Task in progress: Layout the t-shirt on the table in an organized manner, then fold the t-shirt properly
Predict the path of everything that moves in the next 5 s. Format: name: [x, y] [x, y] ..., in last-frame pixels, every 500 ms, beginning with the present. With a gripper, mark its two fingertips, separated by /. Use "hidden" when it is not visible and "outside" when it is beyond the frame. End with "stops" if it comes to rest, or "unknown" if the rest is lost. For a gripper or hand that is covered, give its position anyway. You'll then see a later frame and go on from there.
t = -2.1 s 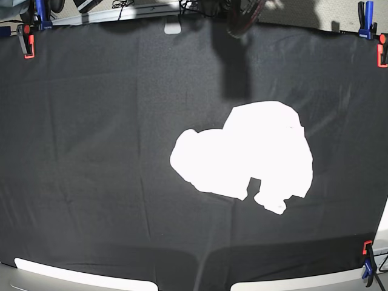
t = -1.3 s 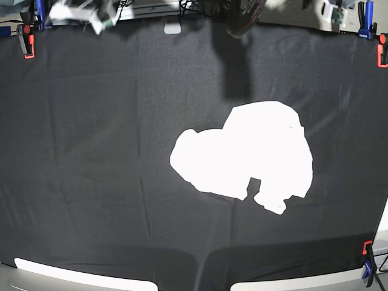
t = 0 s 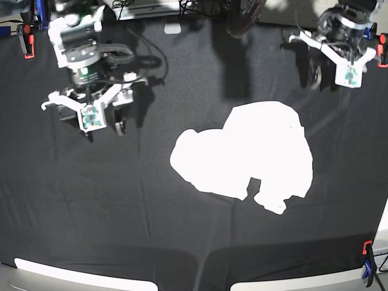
white printed t-shirt: [250, 155] [250, 155] [250, 155] [250, 155] [231, 158] [199, 165] [168, 171] [118, 161] [99, 152] stops
robot's left gripper: [332, 89]/[315, 86] [335, 147]/[317, 143] [335, 153]/[318, 150] [335, 153]/[318, 150] [336, 156]/[318, 152] [336, 156]/[318, 152] [336, 156]/[318, 152] [314, 140]/[298, 137] [254, 165]/[239, 158] [218, 179]/[207, 170] [215, 180]/[205, 172]
robot's right gripper: [116, 134]/[90, 139] [142, 143]/[118, 148] [172, 145]/[154, 148] [203, 143]/[184, 146] [202, 143]/[184, 146] [184, 151]/[182, 152] [56, 174]/[54, 174] outside [17, 163]/[2, 160] [19, 165]/[4, 161] [34, 164]/[19, 160]

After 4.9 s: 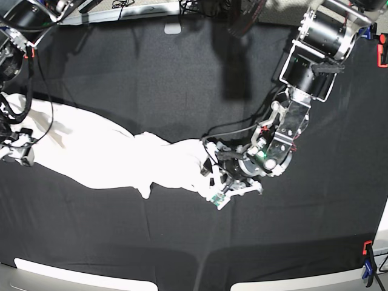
white printed t-shirt: [99, 152] [99, 152] [99, 152] [113, 161] [149, 183] [231, 197] [258, 200] [241, 197] [191, 191] [173, 182] [155, 173]
robot's left gripper: [218, 180]/[207, 171] [213, 184]/[213, 184] [216, 197]/[201, 187] [211, 188]/[197, 180] [248, 227]/[247, 227] outside [347, 164]/[346, 163] [227, 184]/[226, 182] [87, 231]/[86, 229] [94, 202]/[89, 194] [112, 225]/[100, 204]
robot's right gripper: [28, 163]/[13, 159] [58, 159]/[44, 157] [59, 158]/[44, 155] [59, 158]/[44, 155] [59, 158]/[44, 155] [63, 161]/[48, 159] [84, 164]/[69, 163] [83, 159]/[67, 159] [21, 143]/[6, 140] [5, 141]/outside [28, 153]/[14, 151]

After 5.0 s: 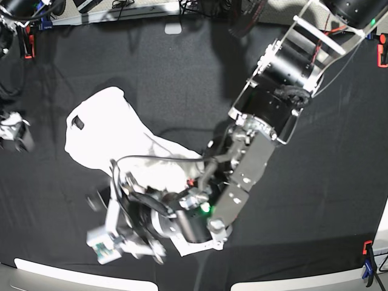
white printed t-shirt: [155, 173] [155, 173] [155, 173] [142, 164] [126, 152] [113, 142] [113, 142] [113, 142] [115, 142] [136, 145] [159, 138]
robot's left gripper: [112, 225]/[100, 204] [201, 224]/[188, 209] [240, 217]/[226, 208] [239, 247]/[224, 238] [212, 238]/[196, 230] [194, 228]/[179, 219] [202, 225]/[186, 218] [193, 193]/[177, 187] [194, 188]/[193, 187] [225, 185]/[224, 185] [253, 122]/[252, 121]
robot's right gripper: [28, 153]/[14, 151] [77, 176]/[66, 173] [128, 170]/[115, 171] [128, 147]/[127, 147] [64, 127]/[64, 127] outside [8, 120]/[5, 118] [36, 118]/[32, 116] [40, 121]/[36, 119] [38, 130]/[35, 128] [38, 131]/[35, 128]

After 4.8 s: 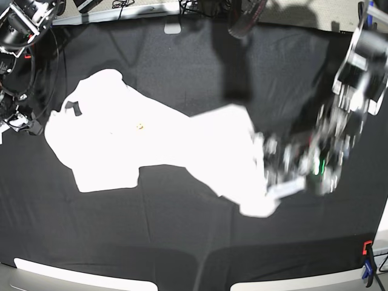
white printed t-shirt: [155, 142] [167, 132] [167, 132] [167, 132] [167, 138] [170, 136] [174, 128] [179, 120] [167, 110] [159, 105] [157, 103]
robot's left gripper: [256, 154]/[255, 154] [258, 130]/[255, 127] [282, 169]/[265, 157] [283, 183]/[266, 170] [283, 183]/[266, 171] [287, 188]/[270, 175] [287, 187]/[270, 175] [287, 188]/[270, 175] [283, 195]/[266, 181] [272, 207]/[255, 195] [270, 169]/[257, 157]
robot's right gripper: [38, 131]/[35, 128] [37, 156]/[27, 148] [79, 174]/[63, 175] [82, 161]/[68, 160] [85, 197]/[84, 197] [107, 236]/[106, 236] [138, 158]/[137, 159] [102, 60]/[101, 60] [40, 56]/[40, 56] [45, 51]/[32, 52] [48, 58]/[36, 59]

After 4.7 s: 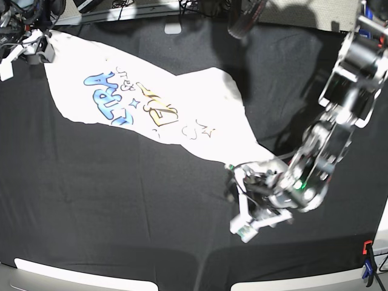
white printed t-shirt: [158, 103] [157, 103] [157, 102] [156, 102] [156, 102] [156, 102] [156, 102] [156, 102] [162, 104] [167, 105] [189, 101]
robot's left gripper: [248, 202]/[233, 189] [277, 163]/[268, 154] [269, 153]/[269, 153] [302, 186]/[301, 186] [285, 152]/[274, 141] [292, 144]/[282, 132] [267, 151]/[257, 138] [261, 147]/[253, 135] [255, 142]/[255, 142] [271, 141]/[271, 141] [330, 141]/[330, 140]
robot's right gripper: [47, 58]/[35, 58] [49, 65]/[38, 65] [49, 74]/[37, 74] [48, 79]/[36, 79] [48, 80]/[36, 80] [48, 80]/[37, 80] [47, 87]/[36, 87] stops

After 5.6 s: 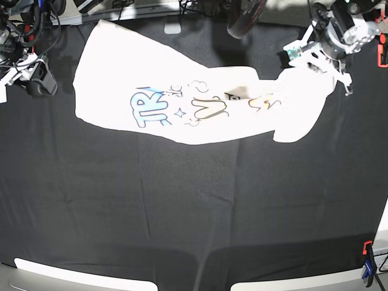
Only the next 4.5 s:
white printed t-shirt: [192, 94] [201, 97] [200, 97] [199, 98] [199, 93] [200, 87] stops
robot's left gripper: [322, 71]/[322, 71] [378, 144]/[358, 133] [345, 183]/[323, 166] [319, 182]/[301, 167] [310, 122]/[294, 106] [302, 132]/[286, 113] [287, 136]/[271, 117] [298, 119]/[282, 103] [285, 110]/[284, 109] [286, 113]/[285, 112]
robot's right gripper: [48, 89]/[37, 89] [48, 89]/[37, 89] [48, 89]/[37, 89] [52, 87]/[41, 87] [54, 85]/[43, 85] [54, 85]/[43, 85] [54, 85]/[43, 85] [54, 85]/[43, 85] [46, 126]/[34, 124] [96, 118]/[86, 114]

